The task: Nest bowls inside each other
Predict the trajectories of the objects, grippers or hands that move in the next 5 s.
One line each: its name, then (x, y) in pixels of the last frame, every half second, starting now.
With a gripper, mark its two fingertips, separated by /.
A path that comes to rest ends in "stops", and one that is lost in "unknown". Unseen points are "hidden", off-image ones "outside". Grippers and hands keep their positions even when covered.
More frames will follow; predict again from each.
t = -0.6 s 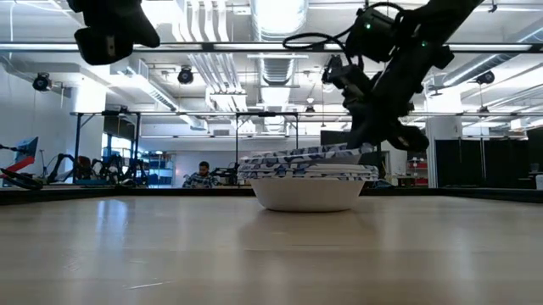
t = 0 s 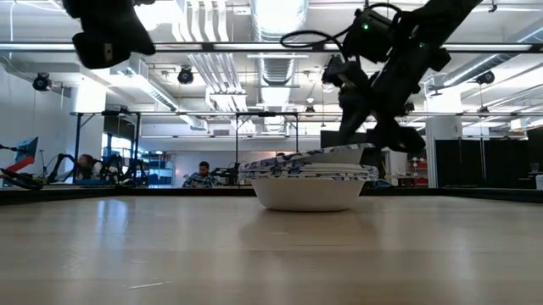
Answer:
white paper bowl with blue pattern: hidden hidden hidden hidden hidden (63, 53) (259, 50) (303, 138) (312, 167) (309, 175) (309, 176)
robot's left gripper: (153, 48)/(153, 48) (49, 82)/(49, 82) outside outside outside outside (245, 84)/(245, 83) (273, 141)/(274, 141) (263, 153)/(266, 151) (268, 125)/(279, 112) outside
robot's right gripper: (339, 152)/(353, 164) (352, 132)/(368, 148) (367, 111)/(382, 129) (371, 107)/(385, 125) (372, 105)/(387, 124) (393, 99)/(404, 120) (471, 115)/(475, 131) (497, 123)/(497, 135) (512, 98)/(507, 116) (457, 25)/(452, 56) outside

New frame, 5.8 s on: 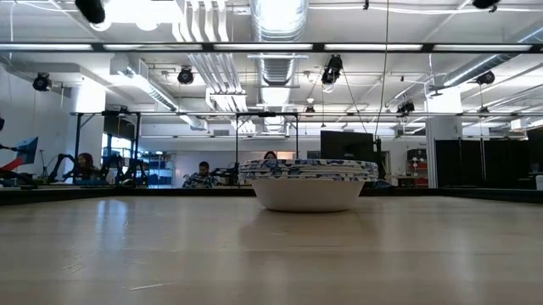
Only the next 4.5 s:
robot's left gripper: outside (136, 37)/(136, 37) (134, 91)/(134, 91) (135, 118)/(135, 118) (133, 133)/(133, 133) stops
robot's right gripper: outside (439, 1)/(439, 1) (426, 51)/(426, 51) (445, 89)/(445, 89) stops

